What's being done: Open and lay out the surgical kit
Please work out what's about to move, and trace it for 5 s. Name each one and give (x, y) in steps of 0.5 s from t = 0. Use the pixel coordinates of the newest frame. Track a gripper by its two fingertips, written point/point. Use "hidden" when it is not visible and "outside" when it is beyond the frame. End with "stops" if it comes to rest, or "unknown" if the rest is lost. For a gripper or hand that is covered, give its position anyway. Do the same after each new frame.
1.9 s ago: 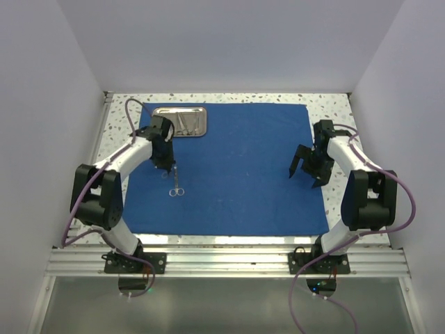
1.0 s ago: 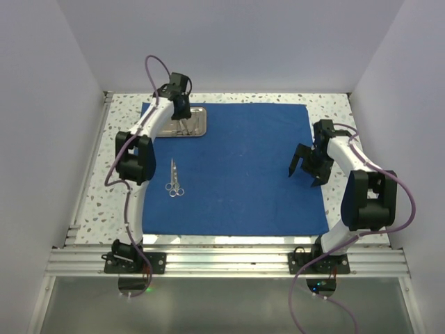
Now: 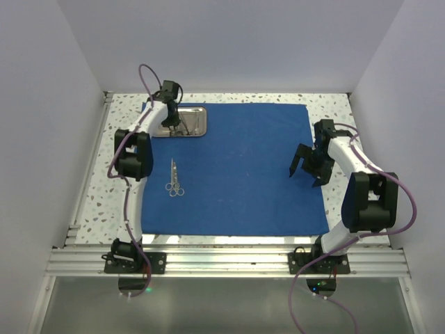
ring-handled steel forceps: (181, 125) (181, 125) (181, 125) (181, 125) (181, 125) (181, 125) (180, 125) (173, 123) (167, 163) (165, 179) (165, 180)
robot's left gripper: (171, 127)/(174, 127) (173, 127)/(176, 127) (172, 125)/(177, 125) (174, 126)/(179, 126) (174, 131)/(180, 131) (174, 131)/(177, 131) (175, 132)/(175, 132) (170, 127)/(170, 127) (161, 171)/(161, 171) (153, 171)/(170, 170) (170, 120)/(183, 118)
robot's right gripper: (291, 176)/(312, 186) (291, 176)/(312, 186) (291, 176)/(312, 186) (290, 177)/(311, 187) (290, 177)/(311, 187) (290, 177)/(311, 187) (290, 177)/(311, 186) (291, 172)/(312, 181) (295, 152)/(317, 163) (289, 167)/(311, 179) (290, 169)/(312, 182)

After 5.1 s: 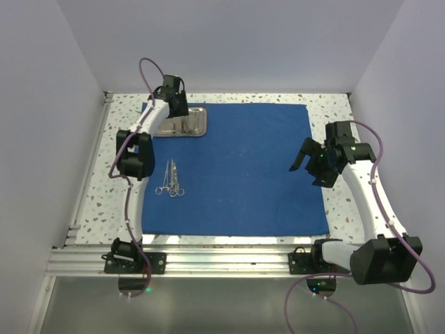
broad steel tweezers: (184, 123) (183, 123) (183, 123) (187, 123) (207, 159) (212, 176) (213, 182) stops
robot's left gripper: (174, 116)/(185, 114) (178, 113)/(184, 112) (181, 112)/(181, 112) (185, 107)/(185, 107) (213, 166)/(213, 166) (207, 128)/(222, 125) (180, 115)/(185, 114) (184, 113)/(188, 113) (180, 109)/(184, 109) (183, 105)/(186, 104) (188, 109)/(190, 108)
robot's right gripper: (291, 169)/(313, 182) (291, 173)/(313, 185) (290, 171)/(312, 183) (288, 172)/(309, 184) (291, 180)/(313, 192) (295, 184)/(318, 196) (297, 179)/(320, 190) stops

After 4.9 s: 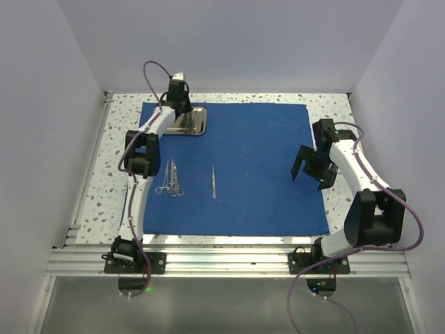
pointed steel tweezers: (187, 122) (186, 122) (185, 121) (188, 111) (188, 112) (190, 122) (190, 122) (189, 122) (187, 121) (185, 96) (197, 129)
robot's left gripper: (187, 108)/(190, 108) (186, 111)/(186, 111) (185, 112)/(185, 112) (185, 98)/(185, 98) (183, 98)/(183, 98) (177, 106)/(192, 103) (182, 108)/(192, 105) (185, 108)/(188, 107) (186, 107)/(186, 107) (185, 89)/(185, 89) (205, 135)/(205, 135)
robot's right gripper: (295, 179)/(318, 189) (295, 180)/(318, 189) (294, 181)/(317, 190) (294, 184)/(317, 195) (293, 193)/(315, 204) (293, 196)/(315, 207) (294, 194)/(317, 205) (292, 188)/(315, 198) (292, 186)/(315, 195) (290, 184)/(313, 193) (288, 182)/(309, 193)

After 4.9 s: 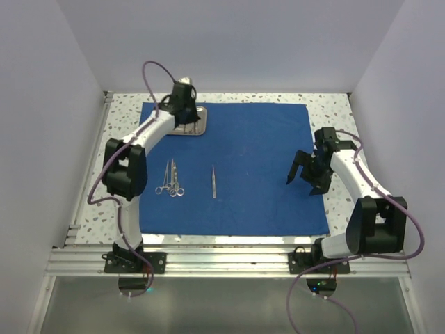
pointed steel tweezers: (195, 120) (205, 165) (210, 177) stops
thin steel tweezers: (186, 122) (186, 122) hidden hidden (186, 122) (186, 122) (184, 122) (198, 154) (205, 173) (206, 180) (206, 183)
robot's left gripper: (197, 119)/(197, 119) (206, 164)/(207, 164) (194, 158)/(216, 155) (175, 117)/(194, 114) (180, 119)/(195, 117) (180, 120)/(187, 120) (184, 122)/(184, 122) (201, 139)/(201, 139) (202, 175)/(210, 174) (189, 118)/(200, 116) (195, 111)/(205, 111)
robot's right gripper: (288, 183)/(309, 193) (288, 190)/(310, 200) (288, 191)/(310, 203) (287, 180)/(308, 191) (286, 174)/(307, 184) (286, 174)/(307, 185) (283, 177)/(303, 188) (282, 185)/(302, 197) (282, 196)/(302, 207) (284, 192)/(304, 204) (289, 181)/(311, 192)

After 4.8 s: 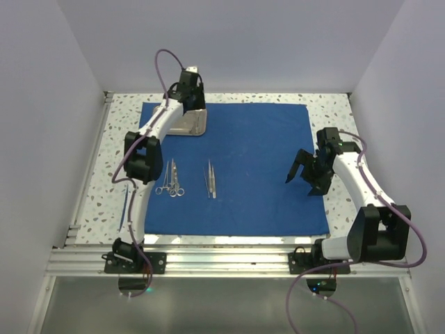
steel scalpel handle: (197, 122) (197, 122) (197, 122) (196, 122) (195, 122) (193, 122) stops
robot's left gripper: (192, 107)/(202, 106) (194, 113)/(203, 113) (193, 114)/(197, 114) (194, 117)/(198, 117) (195, 117)/(195, 117) (195, 116)/(195, 116) (187, 109)/(187, 109) (184, 105)/(188, 102) (188, 108)/(197, 106) (186, 107)/(194, 106) (186, 106)/(192, 107)

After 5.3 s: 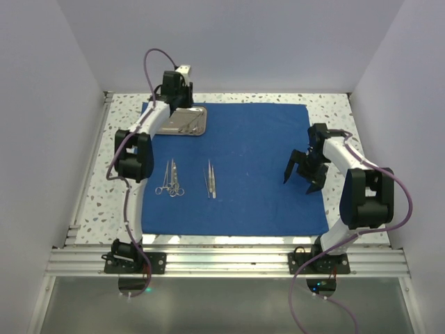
steel scalpel handle: (191, 122) (191, 122) (193, 122) (194, 123) (192, 125) (189, 127) (186, 127) hidden (256, 174) (264, 187) (265, 188)
robot's left gripper: (187, 103)/(193, 103) (186, 120)/(190, 121) (185, 125)/(190, 125) (187, 132)/(191, 132) (186, 133)/(186, 133) (188, 132)/(188, 132) (186, 133)/(186, 133) (200, 128)/(200, 128) (252, 183)/(252, 183) (258, 184)/(265, 182) (201, 111)/(208, 109)
robot's right gripper: (285, 182)/(306, 192) (284, 184)/(305, 195) (283, 188)/(304, 200) (284, 189)/(304, 201) (284, 191)/(304, 203) (284, 191)/(304, 203) (284, 191)/(304, 202) (285, 186)/(306, 198) (286, 175)/(306, 190) (285, 181)/(306, 196) (285, 170)/(305, 185)

